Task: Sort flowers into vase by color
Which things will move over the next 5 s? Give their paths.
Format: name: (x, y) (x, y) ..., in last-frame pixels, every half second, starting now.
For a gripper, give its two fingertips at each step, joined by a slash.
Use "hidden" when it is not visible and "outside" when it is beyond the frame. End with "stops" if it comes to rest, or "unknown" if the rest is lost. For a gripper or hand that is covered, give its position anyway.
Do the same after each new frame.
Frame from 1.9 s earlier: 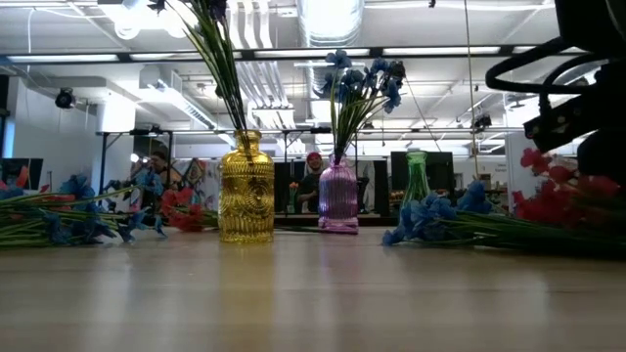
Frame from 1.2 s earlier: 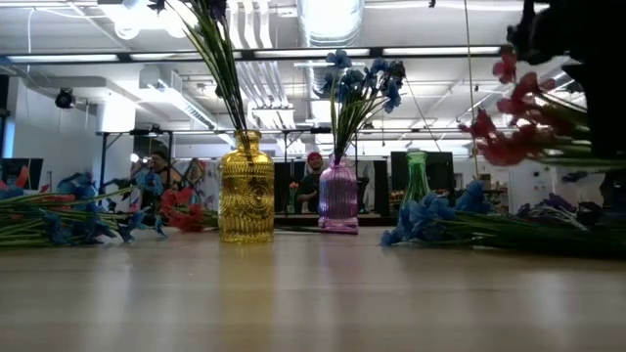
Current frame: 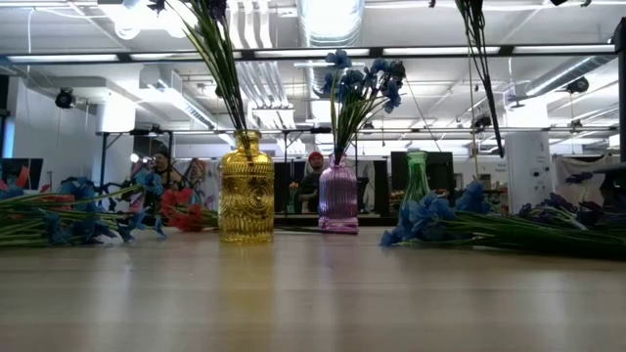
red flower bunch: (479, 44) (462, 42) (444, 40) (432, 44) (430, 56) (427, 68) (428, 77) (429, 81) (429, 84) stops
robot's left gripper: outside (58, 16)/outside (58, 16)/outside (67, 17)/outside (68, 17)/outside (76, 17)/outside (75, 17)/(67, 0) (74, 17)/(67, 0) (75, 18)/(68, 1) (6, 37)/(1, 20) outside
robot's right gripper: outside outside outside outside (432, 6)/(433, 7) (424, 23)/(425, 25) (421, 40)/(429, 46) (423, 58)/(437, 66) (430, 72)/(447, 81) (439, 89)/(455, 100) (441, 91)/(455, 104)

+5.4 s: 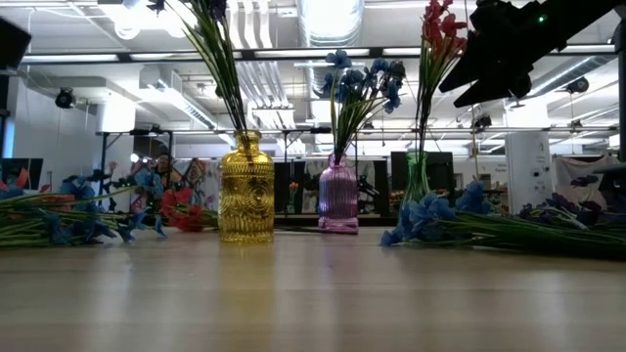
blue flower bunch: (68, 213) (68, 213) (68, 213) (64, 211) (60, 208) (63, 214) (66, 219) (64, 212) (95, 118) hidden hidden
robot's right gripper: (441, 90)/(455, 104) (442, 91)/(456, 106) (443, 90)/(455, 107) (445, 86)/(454, 108) (451, 80)/(456, 109) (453, 83)/(458, 111) (453, 83)/(458, 111) (453, 83)/(458, 111) (459, 67)/(461, 100) (489, 27)/(477, 75) (495, 9)/(487, 59)

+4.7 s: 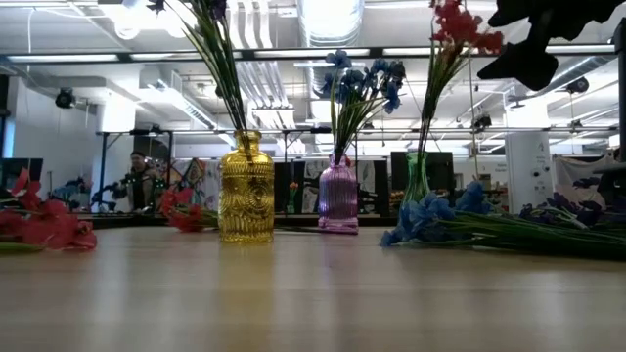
blue flower bunch: hidden hidden hidden (310, 22) (335, 30) (339, 33) (343, 14) (352, 39) (346, 50) (341, 60) (340, 69)
robot's right gripper: (491, 22)/(481, 72) outside/(499, 52) outside/(542, 39) outside outside outside outside outside outside (327, 14)/(328, 15) (322, 39)/(323, 39)

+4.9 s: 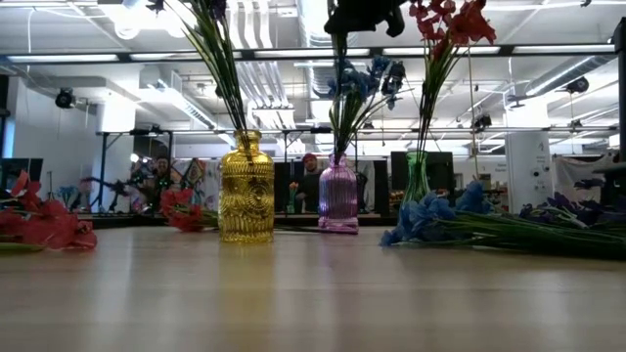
blue flower bunch: (340, 68) (337, 72) (336, 74) (335, 76) (332, 79) (331, 83) (328, 84) (323, 83) stops
robot's right gripper: (326, 32)/(327, 33) (320, 45)/(320, 45) (321, 52)/(322, 52) (322, 55)/(323, 56) (317, 79)/(318, 79) (320, 83)/(321, 84) (317, 96)/(318, 96) (310, 89)/(321, 92) (306, 67)/(326, 75) (309, 64)/(322, 68) (319, 71)/(319, 71)

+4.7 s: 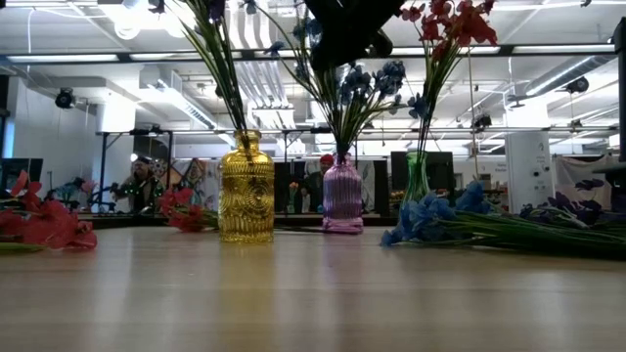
robot's right gripper: (315, 68)/(321, 70) (320, 73)/(321, 73) (325, 85)/(326, 85) (325, 89)/(326, 90) (326, 91)/(326, 91) (320, 87)/(331, 89) (317, 65)/(336, 73) (326, 37)/(344, 48) outside outside outside

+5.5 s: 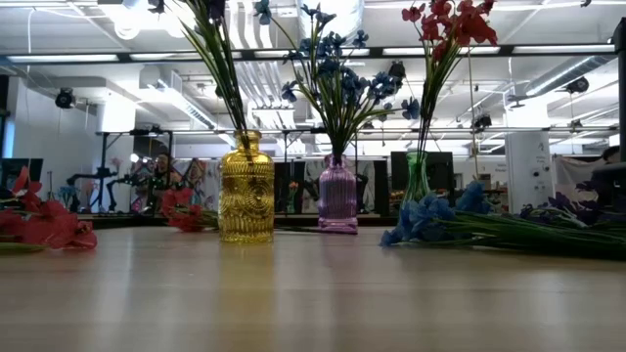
red flower bunch: (42, 225) (42, 225) (46, 225) (39, 220) (39, 180) (68, 37) hidden hidden (67, 22) (115, 42) (153, 54)

